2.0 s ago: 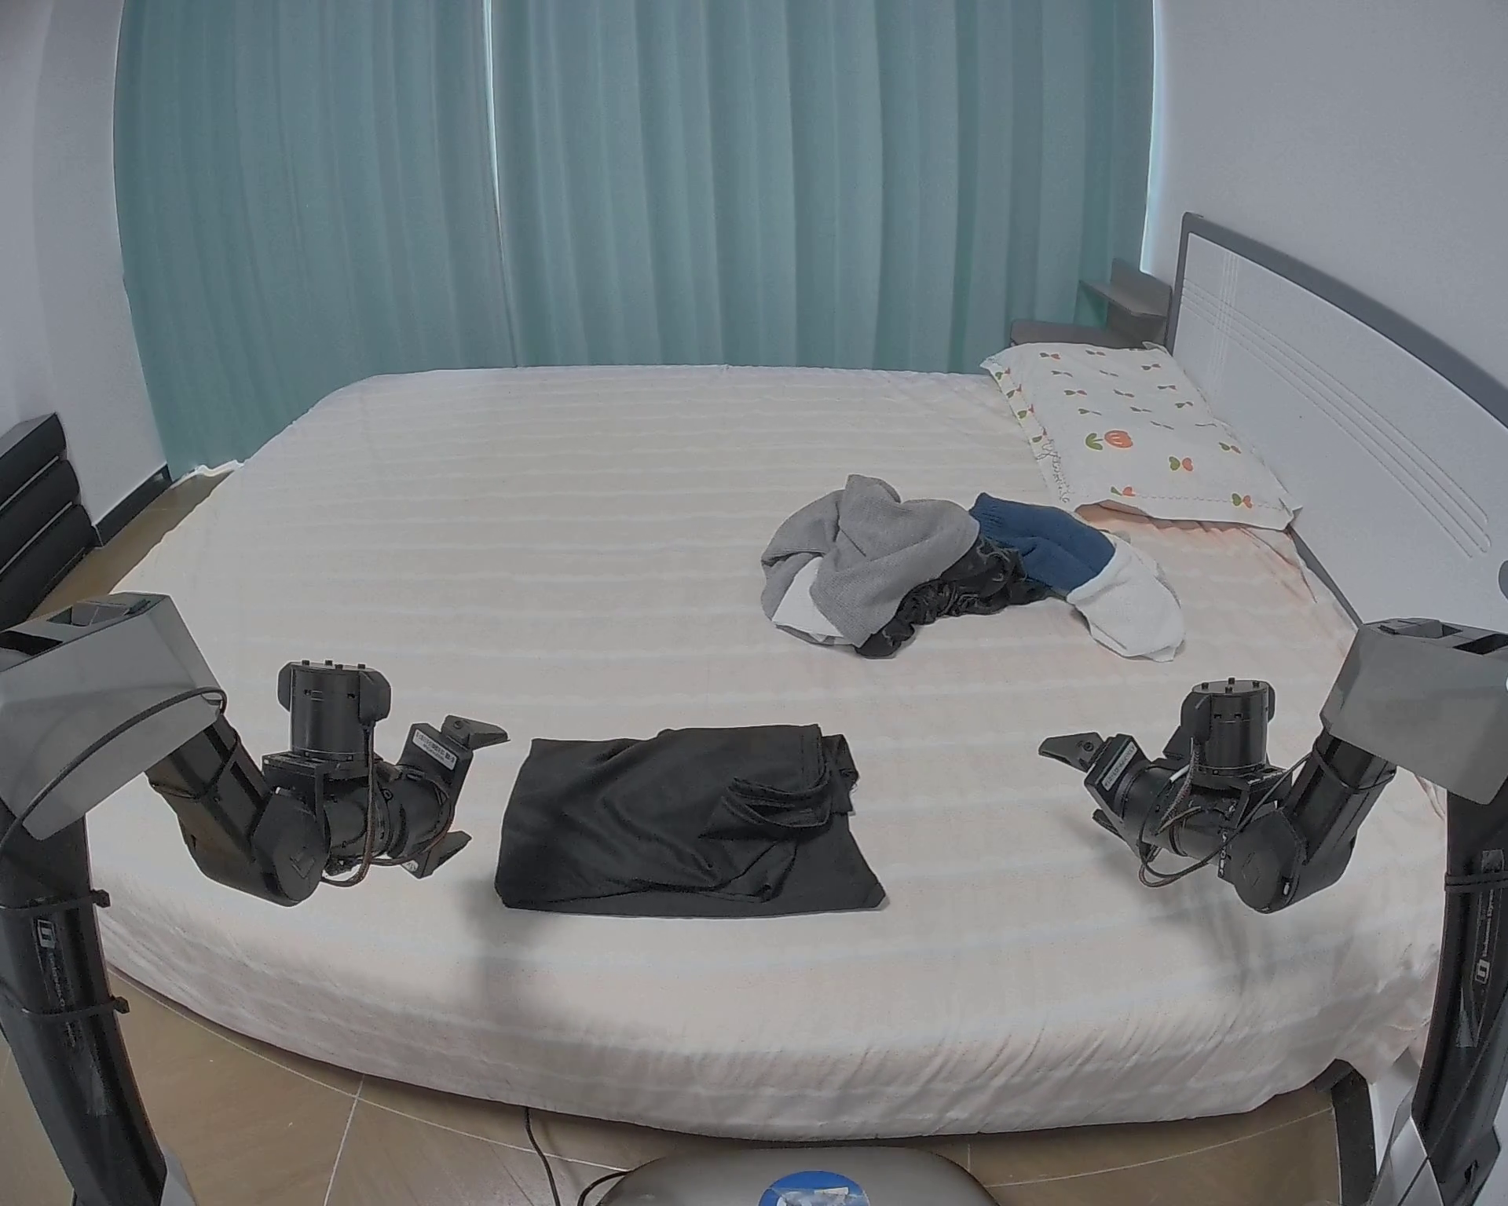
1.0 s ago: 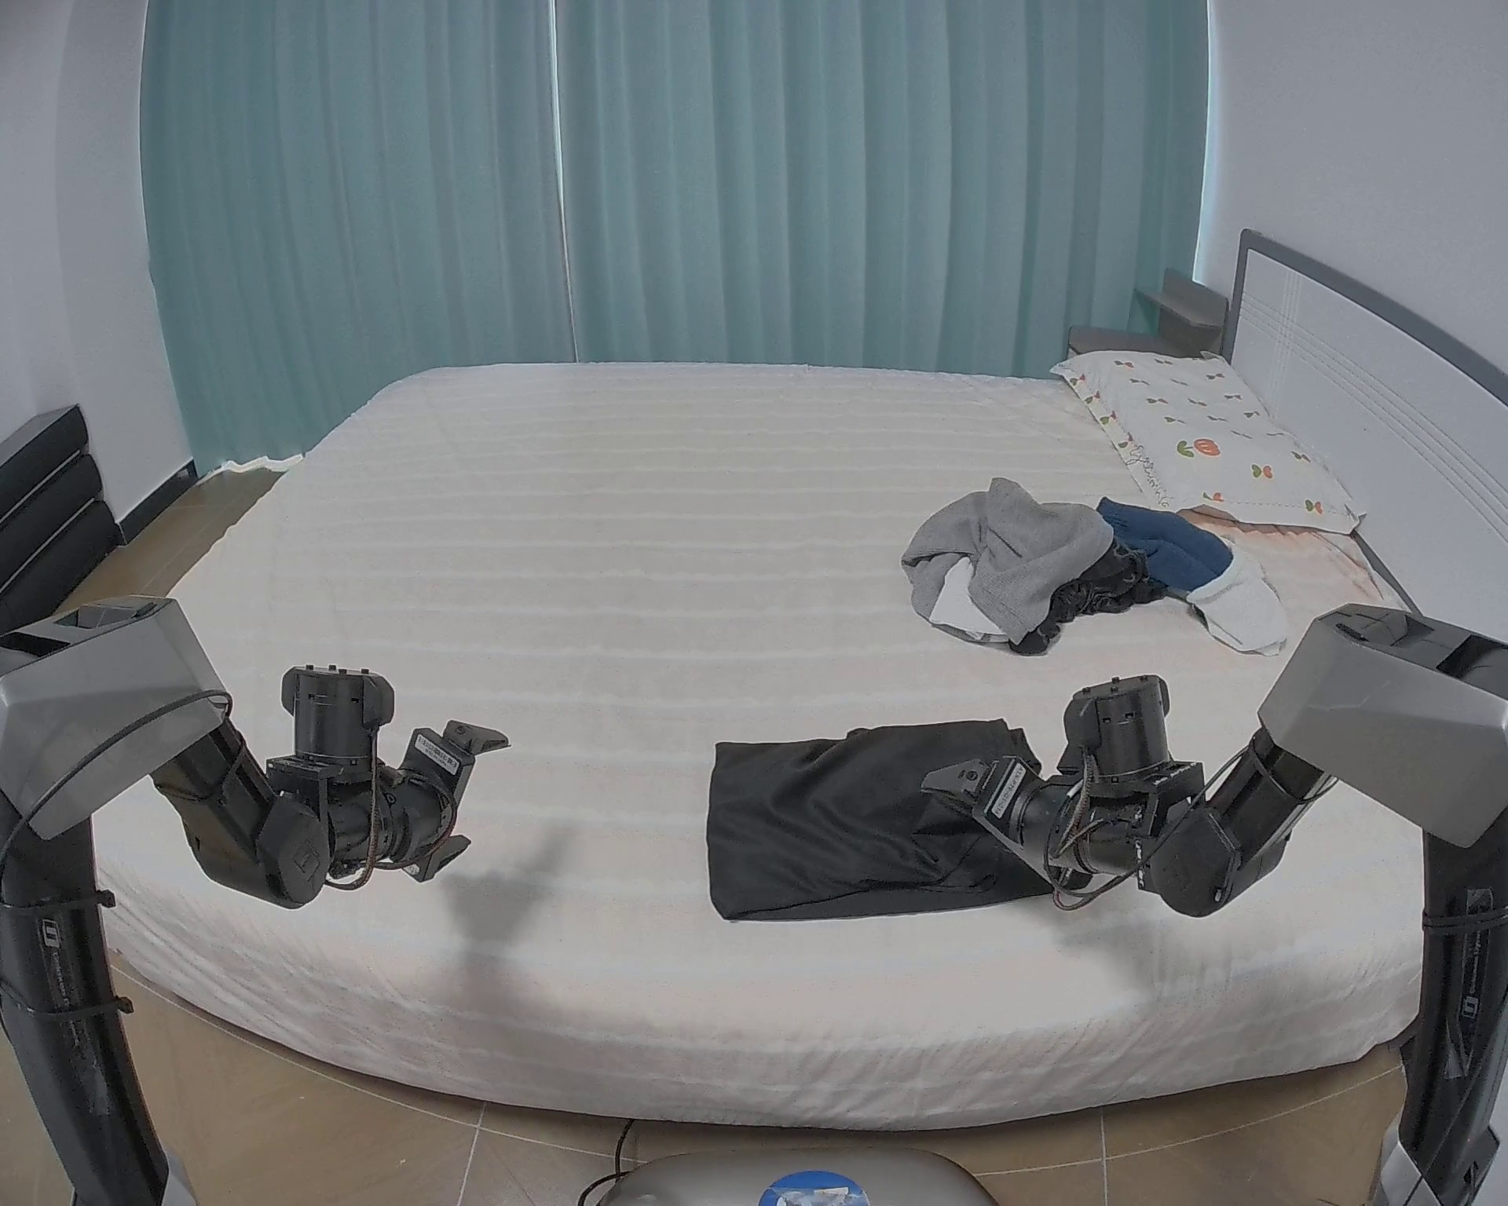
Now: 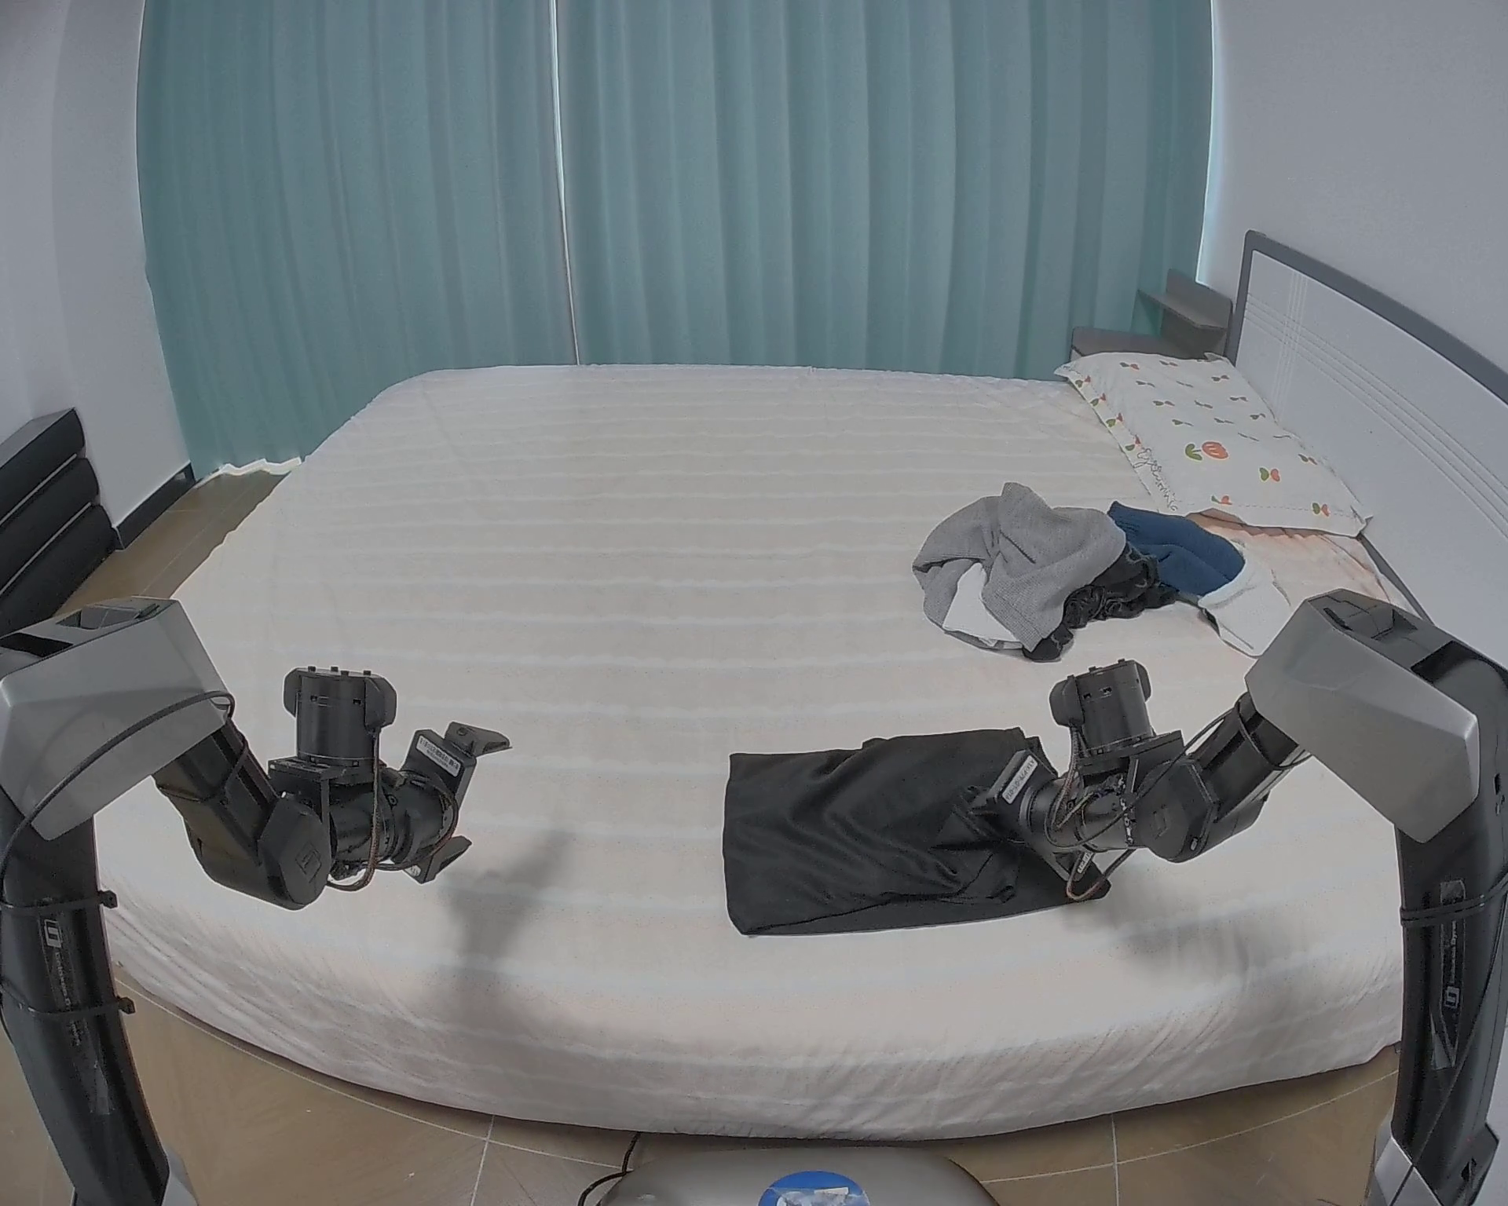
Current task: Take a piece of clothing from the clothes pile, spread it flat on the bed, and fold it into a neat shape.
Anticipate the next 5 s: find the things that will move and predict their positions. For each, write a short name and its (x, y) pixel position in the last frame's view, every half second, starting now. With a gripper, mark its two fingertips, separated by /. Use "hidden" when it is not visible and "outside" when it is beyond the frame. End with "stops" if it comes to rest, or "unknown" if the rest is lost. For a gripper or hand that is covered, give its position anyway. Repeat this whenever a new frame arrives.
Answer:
black folded garment: (907, 836) (907, 836) (907, 836) (912, 836) (912, 836) (912, 836) (912, 836) (913, 853) (916, 879) stops
robot's right gripper: (980, 794)/(1013, 826) (1020, 834)/(1024, 837) (1071, 858)/(1075, 861) (1090, 859)/(1105, 867) (1062, 780)/(1135, 835) (991, 743)/(1054, 813) (1012, 799)/(1076, 864) (1031, 699)/(1083, 774) (1003, 700)/(1056, 764) (1001, 734)/(1049, 785) (1055, 752)/(1058, 755)

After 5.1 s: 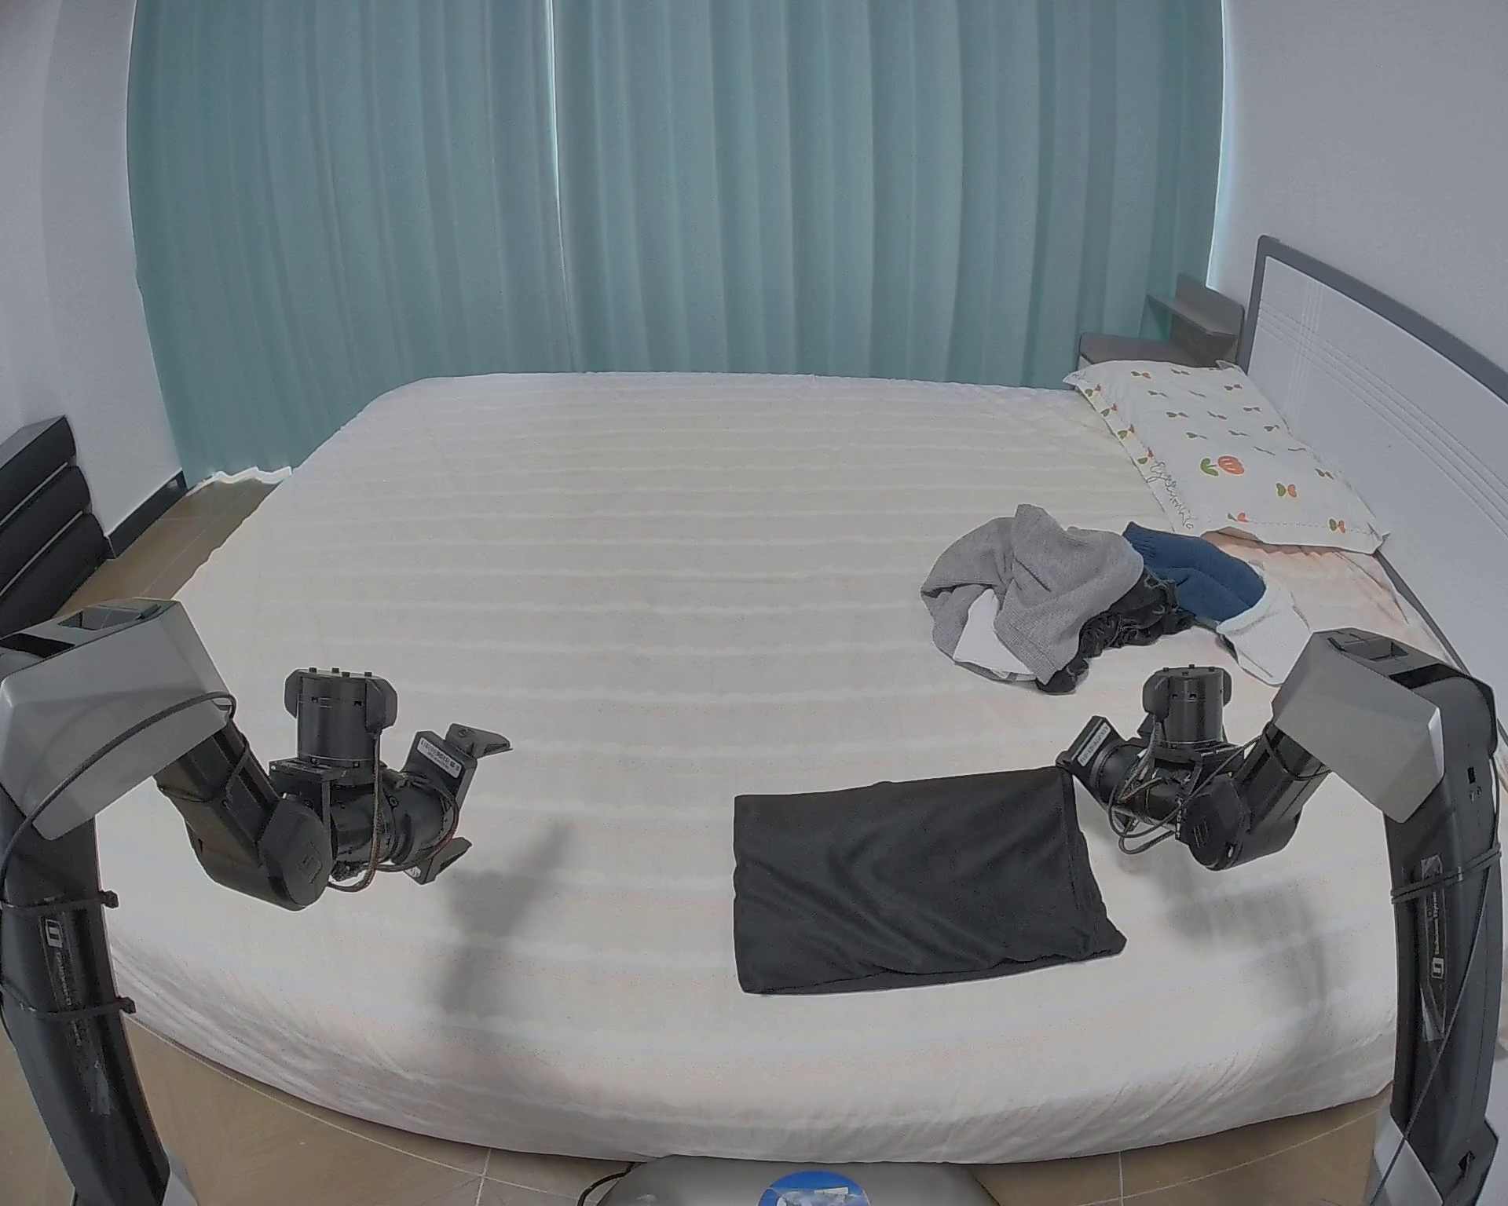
black folded garment: (919, 883) (919, 883) (918, 877) (916, 860) (913, 844) (912, 834) (912, 836) (912, 836) (918, 870) (922, 893) (924, 904)
robot's right gripper: (1063, 749)/(1066, 753) (1066, 746)/(1074, 756) (1050, 747)/(1101, 807) (1052, 797)/(1110, 840) (1042, 835)/(1105, 868) (1087, 865)/(1091, 867) (1101, 867)/(1105, 868) (1077, 850)/(1129, 870) (1060, 740)/(1111, 795) (1032, 748)/(1085, 800) (1060, 777)/(1063, 780)

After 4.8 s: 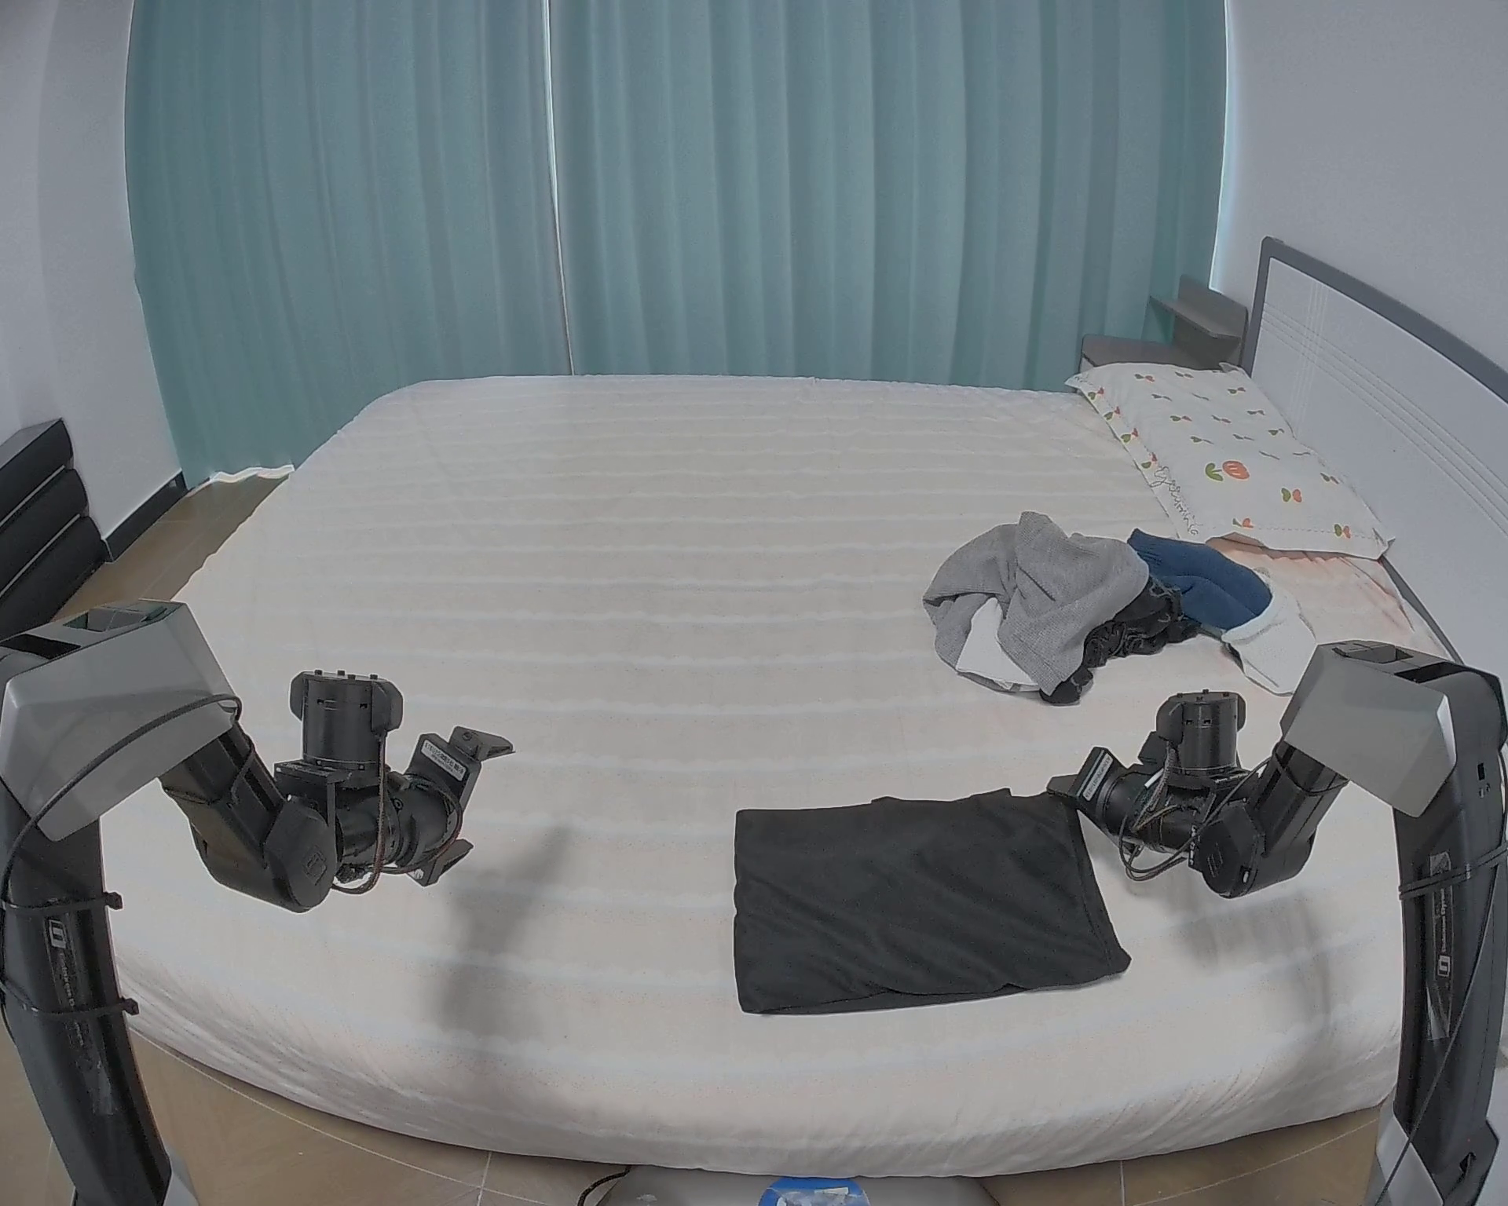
black folded garment: (924, 904) (925, 903) (927, 902) (928, 902) (926, 889) (921, 867) (839, 872) (754, 875) (738, 876) stops
robot's left gripper: (469, 844)/(508, 751) (469, 844)/(508, 751) (469, 844)/(508, 751) (469, 844)/(508, 751) (469, 844)/(508, 751) (478, 844)/(518, 751) (494, 858)/(537, 766) (494, 859)/(547, 775) (503, 883)/(584, 839) (535, 890)/(614, 859) (555, 873)/(590, 856)
robot's right gripper: (1054, 774)/(1066, 785) (1068, 772)/(1071, 775) (1073, 771)/(1076, 774) (1054, 751)/(1094, 793) (1071, 712)/(1113, 776) (1072, 711)/(1115, 776) (1071, 716)/(1114, 781) (1059, 732)/(1104, 796) (1053, 738)/(1099, 802) (1044, 744)/(1090, 807) (1043, 746)/(1089, 809)

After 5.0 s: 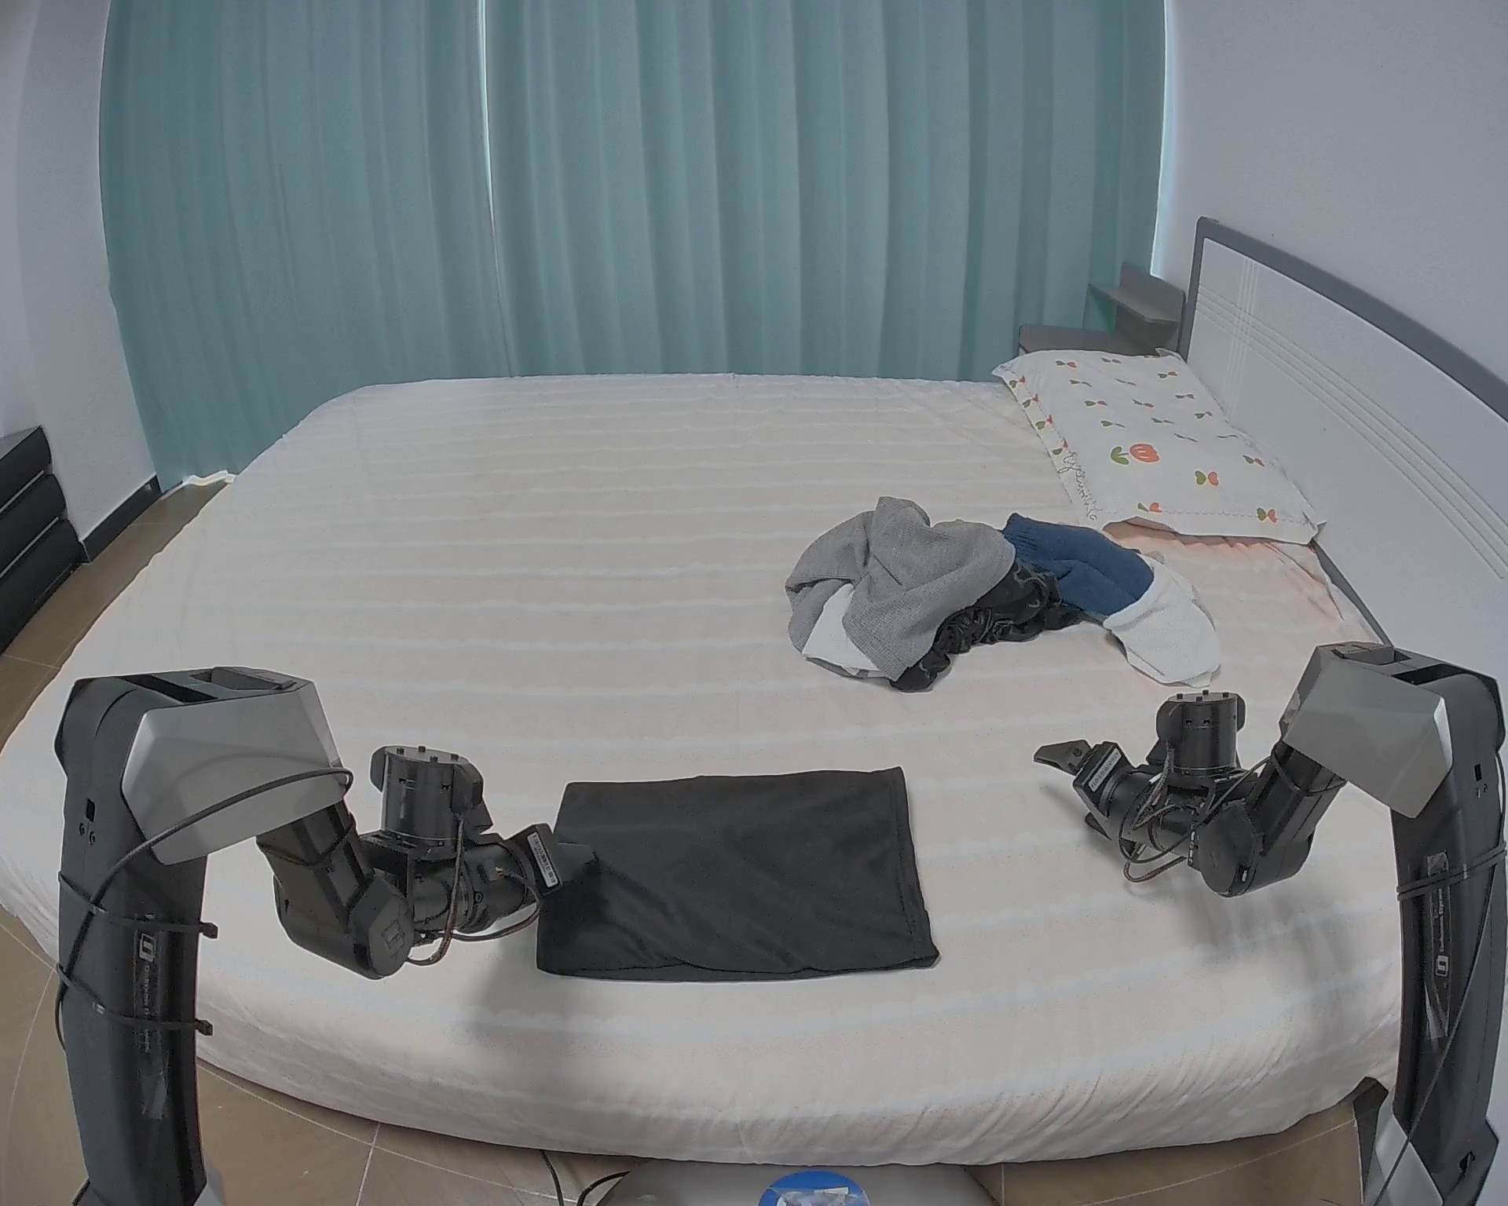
robot's left gripper: (555, 873)/(590, 856) (566, 867)/(571, 864) (560, 855)/(564, 852) (559, 852)/(563, 849) (559, 850)/(563, 846) (559, 849)/(564, 846) (559, 850)/(564, 847) (559, 854)/(563, 850) (560, 855)/(564, 852) (542, 873)/(582, 843) (520, 888)/(588, 831)
robot's right gripper: (1043, 746)/(1089, 809) (1043, 747)/(1089, 810) (1043, 748)/(1090, 811) (1043, 748)/(1090, 811) (1039, 748)/(1087, 811) (1028, 748)/(1077, 810) (1025, 752)/(1074, 814) (1025, 754)/(1074, 815) (1016, 757)/(1066, 819) stops

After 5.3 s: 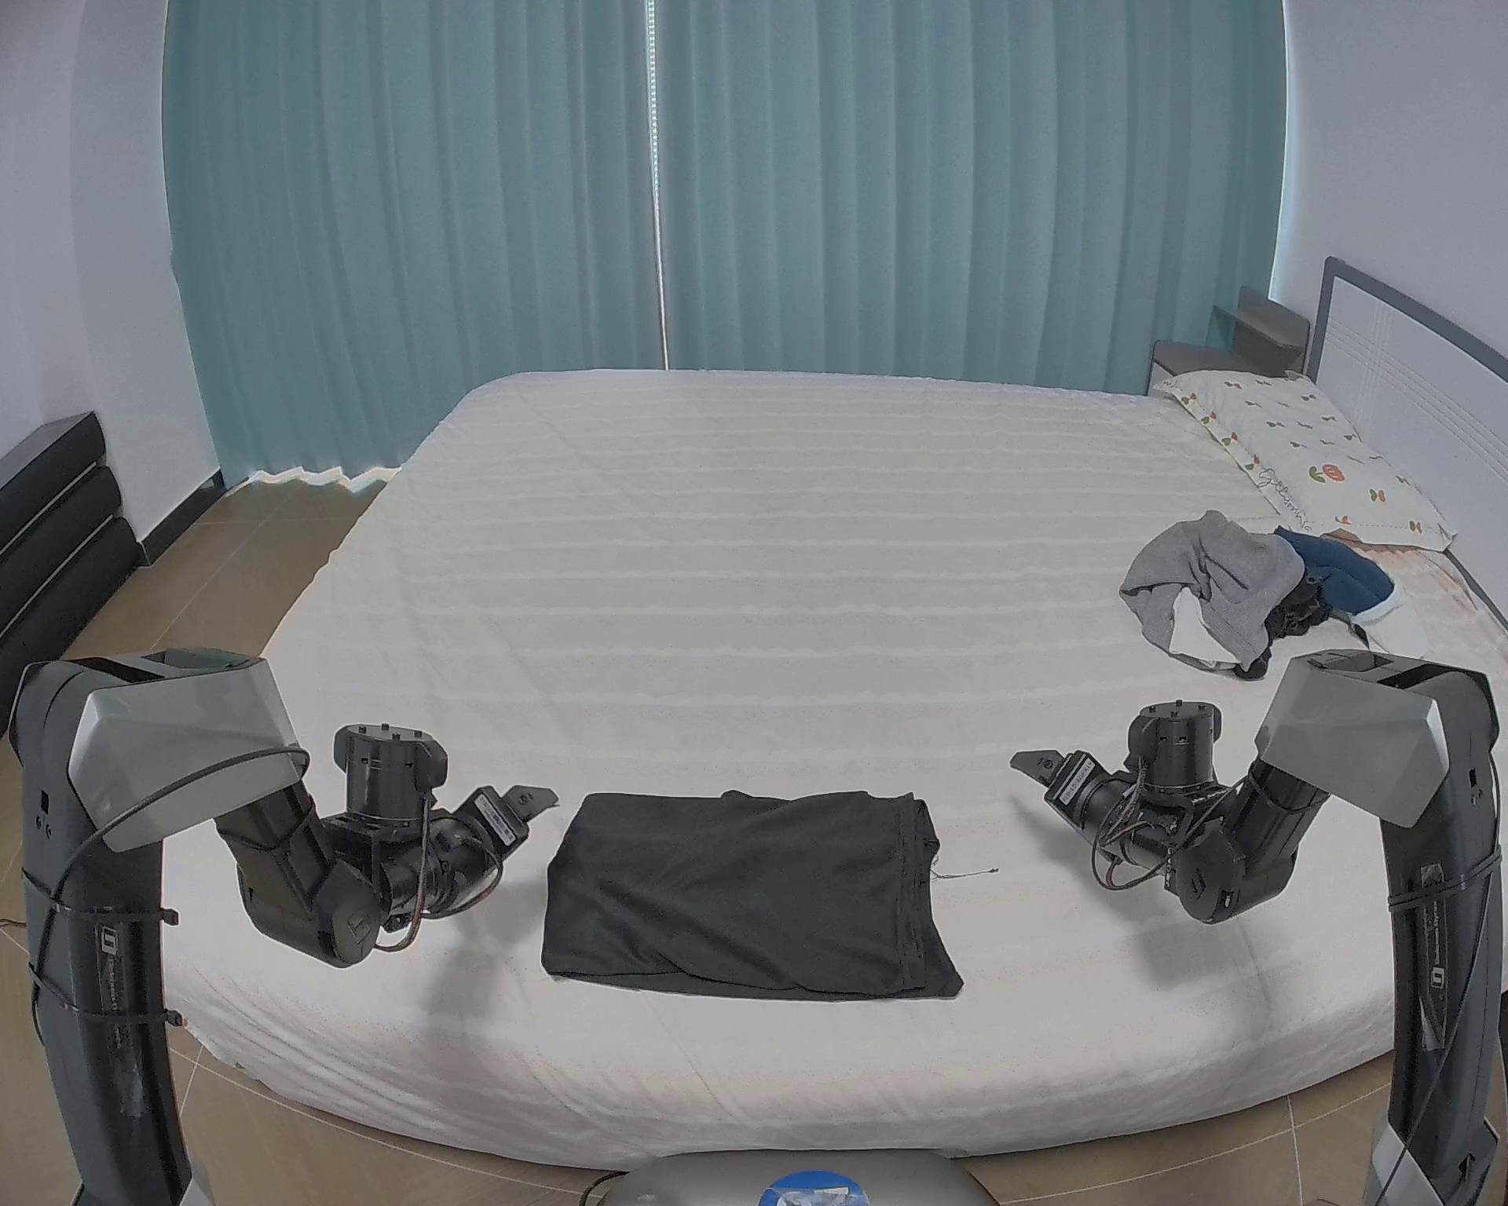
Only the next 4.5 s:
robot's left gripper: (485, 863)/(551, 800) (417, 793)/(493, 731) (265, 692)/(356, 630) (54, 710)/(142, 668) outside outside (29, 967)/(137, 1027) (65, 988)/(178, 1062) (83, 1007)/(193, 1075) (83, 1008)/(193, 1075)
robot's right gripper: (1020, 751)/(1076, 807) (1046, 726)/(1115, 773) (1152, 660)/(1232, 702) (1334, 696)/(1410, 705) (1427, 934)/(1501, 896) (1490, 959)/outside (1431, 999)/outside (1421, 1009)/(1500, 958) stops

